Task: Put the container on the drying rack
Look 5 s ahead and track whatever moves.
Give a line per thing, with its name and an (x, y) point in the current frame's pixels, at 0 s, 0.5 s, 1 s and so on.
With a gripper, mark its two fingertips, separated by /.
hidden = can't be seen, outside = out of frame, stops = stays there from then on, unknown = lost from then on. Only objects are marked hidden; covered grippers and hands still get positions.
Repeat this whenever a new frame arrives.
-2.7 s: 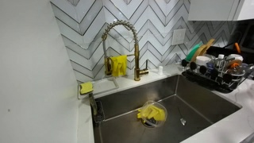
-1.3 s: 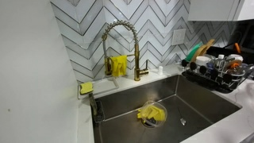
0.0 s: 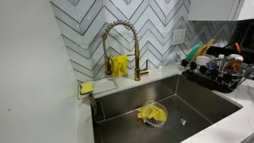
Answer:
clear plastic container with blue lid: hidden hidden hidden (252, 41) (250, 39) (243, 41) (237, 45) (234, 47) (231, 47) (229, 48) (226, 48)
gripper: outside outside outside outside outside outside (246, 40)/(245, 42) (241, 42)/(240, 43) (242, 42)/(241, 43) (241, 43)/(240, 44) (235, 44)/(233, 45)

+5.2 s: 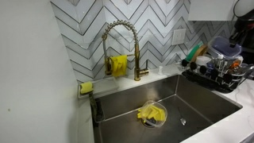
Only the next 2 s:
clear plastic container with blue lid: (225, 48) (222, 52) (219, 55) stops
gripper: (233, 46)/(232, 47) (233, 46)/(229, 49) (243, 36)/(233, 44) outside/(252, 38) outside

